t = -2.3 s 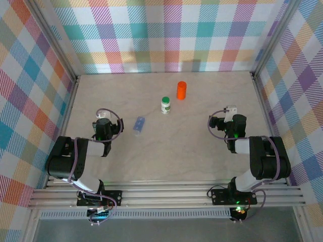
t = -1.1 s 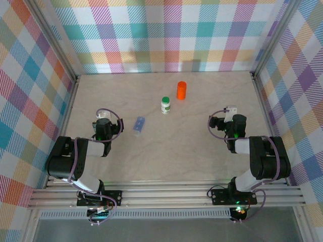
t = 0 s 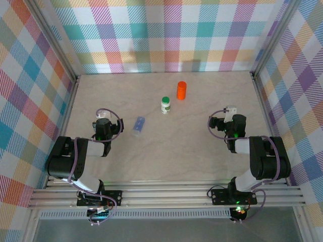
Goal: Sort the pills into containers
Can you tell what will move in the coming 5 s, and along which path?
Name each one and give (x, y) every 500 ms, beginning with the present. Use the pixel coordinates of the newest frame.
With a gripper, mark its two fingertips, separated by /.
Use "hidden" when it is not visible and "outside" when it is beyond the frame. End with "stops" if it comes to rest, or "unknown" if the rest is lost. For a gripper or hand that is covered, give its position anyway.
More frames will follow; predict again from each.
blue pill organizer: (139, 126) (139, 126) (139, 126) (139, 126) (139, 126) hidden hidden (149, 124) (149, 124) (149, 123) (153, 125)
robot's left gripper: (101, 122)/(118, 120) (90, 116)/(107, 110) (78, 126)/(92, 112) (103, 128)/(116, 119) (126, 127)/(137, 123) (137, 131)/(148, 127) (146, 126)/(158, 123) (117, 123)/(129, 118) (115, 127)/(127, 122) stops
robot's right gripper: (212, 116)/(228, 115) (219, 111)/(236, 113) (212, 98)/(229, 102) (189, 104)/(205, 106) (187, 110)/(202, 112) (187, 110)/(202, 112) (188, 111)/(204, 112) (162, 120)/(172, 116) (152, 126)/(161, 119) (147, 128)/(154, 120) (148, 129)/(152, 123)

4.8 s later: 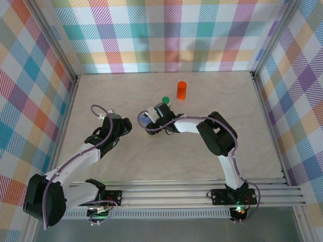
blue pill organizer: (149, 123) (158, 128) (171, 127) (175, 129) (175, 129) (175, 129) (174, 128) (170, 126) stops
robot's left gripper: (114, 127)/(126, 122) (113, 127)/(125, 122) (115, 128)/(127, 123) (124, 124)/(135, 121) (123, 122)/(135, 119) (123, 122)/(135, 119) (123, 122)/(135, 119) (124, 120)/(137, 119) (138, 121)/(151, 128) (150, 119)/(158, 131) (157, 119)/(161, 132)
robot's right gripper: (147, 128)/(153, 122) (153, 134)/(157, 129) (176, 131)/(179, 125) (177, 133)/(183, 123) (183, 122)/(194, 123) (180, 127)/(188, 131) (180, 130)/(186, 133) (176, 124)/(181, 124) (177, 120)/(184, 120) (176, 120)/(182, 121) (174, 123)/(180, 123)

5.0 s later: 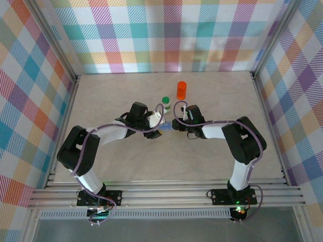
robot's left gripper: (157, 119)/(161, 132) (159, 120)/(162, 133) (159, 122)/(162, 132) (160, 124)/(162, 132) (160, 124)/(161, 128) (157, 124)/(159, 128) (155, 123)/(158, 127) (153, 119)/(157, 123) (152, 113)/(156, 116) (151, 113)/(155, 117) (151, 106)/(157, 111)
robot's right gripper: (174, 123)/(180, 123) (174, 123)/(179, 123) (173, 123)/(178, 122) (173, 123)/(177, 122) (173, 121)/(177, 121) (171, 120)/(175, 119) (171, 120)/(175, 119) (171, 119)/(175, 118) (171, 119)/(174, 118) (171, 119)/(175, 118) (174, 124)/(180, 122)

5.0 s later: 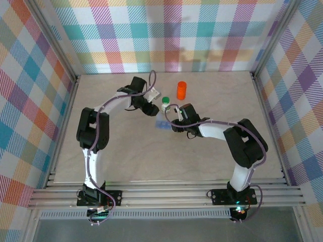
orange pill bottle: (182, 90) (182, 90) (182, 90) (182, 90) (182, 90) (181, 93) (179, 99) (177, 105) (175, 107) (173, 108) (171, 110)
robot's left gripper: (151, 107)/(157, 112) (134, 99)/(144, 103) (113, 111)/(126, 109) (114, 114)/(126, 113) (116, 115)/(128, 114) (127, 113)/(138, 115) (161, 113)/(167, 125) (169, 110)/(173, 123) (170, 108)/(175, 121) (172, 110)/(176, 122) (173, 109)/(176, 121)
robot's right gripper: (174, 124)/(180, 122) (177, 95)/(192, 93) (178, 83)/(194, 81) (175, 86)/(190, 85) (177, 90)/(186, 89) (179, 90)/(186, 88) (184, 94)/(192, 92) (177, 105)/(182, 104) (174, 106)/(179, 105) (173, 108)/(178, 107) (172, 109)/(177, 108)

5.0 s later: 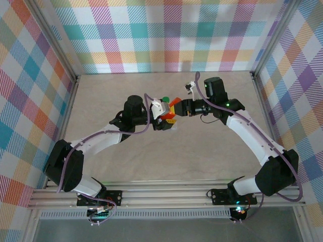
orange pill bottle: (171, 110) (170, 110) (168, 110) (167, 111) (167, 113) (167, 116) (166, 118) (164, 115) (162, 111) stops
robot's left gripper: (173, 109)/(176, 121) (172, 110)/(175, 120) (166, 115)/(170, 124) (164, 110)/(170, 119) (166, 110)/(171, 119) (168, 114)/(170, 124) (167, 117)/(169, 127) (163, 114)/(167, 123) (159, 108)/(165, 117) (159, 108)/(164, 116) (162, 111)/(166, 120)
robot's right gripper: (172, 109)/(177, 108) (172, 110)/(178, 109) (177, 104)/(188, 104) (170, 102)/(179, 104) (167, 106)/(173, 107) (170, 118)/(173, 113) (169, 120)/(172, 106) (170, 103)/(180, 92) (166, 98)/(177, 99) (161, 102)/(169, 103) (164, 110)/(167, 106)

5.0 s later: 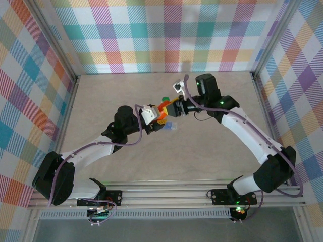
orange pill bottle: (161, 111) (165, 120) (163, 117) (162, 113) (162, 110) (164, 112) (166, 119) (166, 118) (165, 109) (163, 108) (161, 106)
robot's left gripper: (162, 110)/(166, 119) (167, 121)/(169, 131) (165, 115)/(168, 125) (161, 107)/(166, 116) (160, 107)/(166, 116) (163, 111)/(167, 120) (167, 119)/(169, 130) (167, 119)/(169, 129) (162, 105)/(167, 113) (161, 102)/(167, 110) (163, 103)/(168, 113)
robot's right gripper: (163, 110)/(167, 106) (169, 126)/(168, 112) (170, 113)/(178, 95) (166, 94)/(179, 95) (160, 102)/(170, 103) (165, 111)/(169, 107) (173, 123)/(172, 115) (174, 118)/(177, 99) (171, 91)/(183, 94) (161, 95)/(170, 98) (163, 102)/(168, 100)

